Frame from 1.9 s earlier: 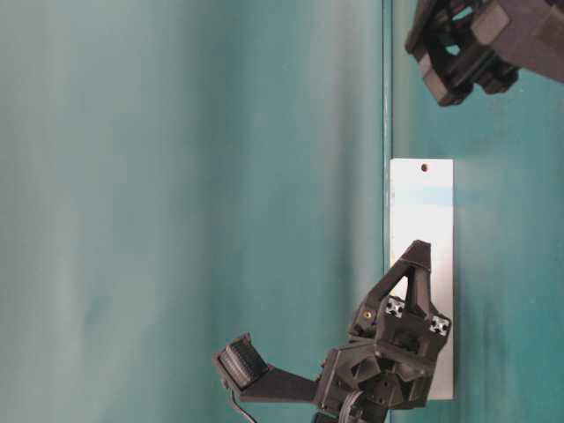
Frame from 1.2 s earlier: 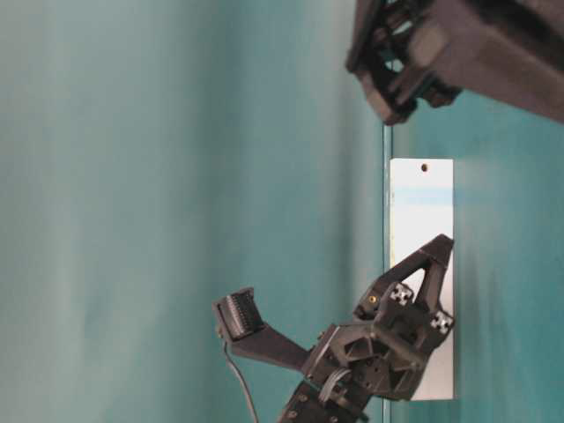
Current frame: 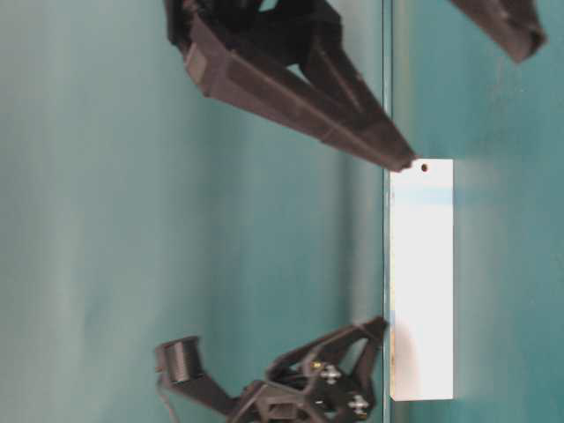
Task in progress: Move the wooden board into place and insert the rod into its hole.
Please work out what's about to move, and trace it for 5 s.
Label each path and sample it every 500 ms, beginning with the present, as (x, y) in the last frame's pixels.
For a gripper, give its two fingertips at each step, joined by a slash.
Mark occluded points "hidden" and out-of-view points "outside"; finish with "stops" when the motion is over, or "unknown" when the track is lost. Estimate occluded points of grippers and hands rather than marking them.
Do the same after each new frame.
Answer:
white wooden board: (421, 279) (421, 279) (421, 282) (408, 274) (379, 251) (349, 228) (390, 169) (448, 102) (505, 35) (524, 17) (532, 11)
left gripper: (382, 320)/(361, 325) (433, 298)/(414, 304) (441, 292)/(425, 298) (435, 280)/(421, 286) (408, 257)/(396, 263) (381, 233)/(370, 240) (423, 167)/(412, 172) (480, 91)/(468, 94) (537, 15)/(525, 15) (554, 0)/(545, 0) (561, 0)/(555, 0)
right gripper: (405, 163)/(530, 49) (408, 152)/(526, 39) (404, 156)/(520, 45) (377, 154)/(483, 45) (315, 141)/(400, 36) (253, 128)/(318, 26) (213, 113)/(274, 18) (179, 97)/(240, 10) (144, 81)/(205, 2) (143, 77)/(203, 0) (149, 75)/(209, 0)

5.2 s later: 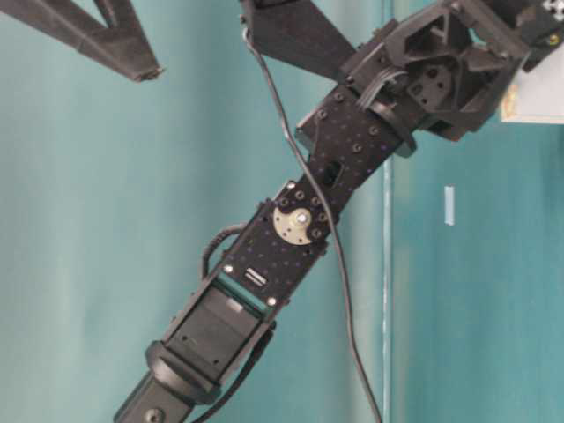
left gripper: (562, 0)/(560, 0) (562, 15)/(542, 18) (562, 70)/(542, 88) (562, 75)/(543, 105) (562, 75)/(546, 101) (562, 79)/(555, 106) stops
right gripper: (152, 74)/(211, 0) (155, 73)/(215, 0) (166, 67)/(228, 0) (235, 66)/(305, 7) (439, 134)/(532, 44) (562, 176)/(562, 71) (562, 176)/(562, 79) outside outside outside outside

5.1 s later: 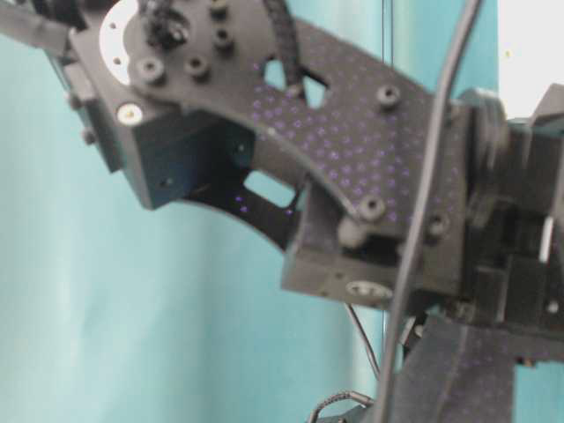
small wooden rod: hidden hidden hidden hidden hidden (234, 218) (275, 120) (316, 19) (367, 21) (392, 38) (434, 65)
left gripper: (562, 79)/(555, 106) (562, 79)/(555, 106) (562, 79)/(555, 106) (562, 79)/(555, 106) (562, 79)/(555, 106) (562, 79)/(555, 106) (562, 79)/(555, 105) (562, 79)/(555, 104) (562, 86)/(562, 95) stops
right gripper: outside outside outside (562, 379)/(562, 352) (434, 331)/(439, 309) (212, 249)/(224, 233) (250, 140)/(262, 129) (293, 32)/(306, 24) (344, 36)/(357, 27) (367, 52)/(383, 42) (407, 80)/(424, 71)

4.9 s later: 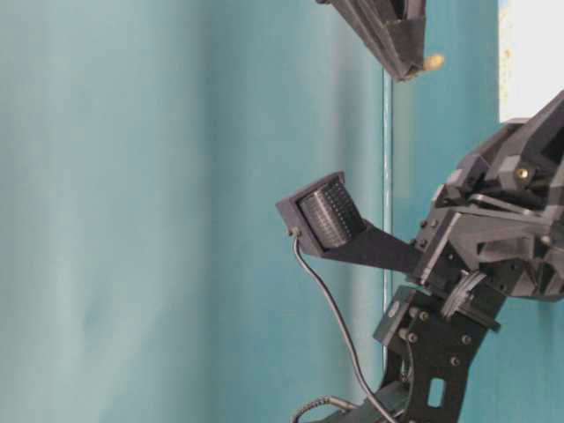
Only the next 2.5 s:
small wooden rod: (428, 64) (457, 66) (475, 64) (493, 66) (495, 64) (503, 61)
right gripper: (402, 79)/(419, 70) (430, 82)/(447, 72) (447, 82)/(465, 72) (464, 85)/(483, 74) (466, 81)/(486, 70) (475, 78)/(493, 67)

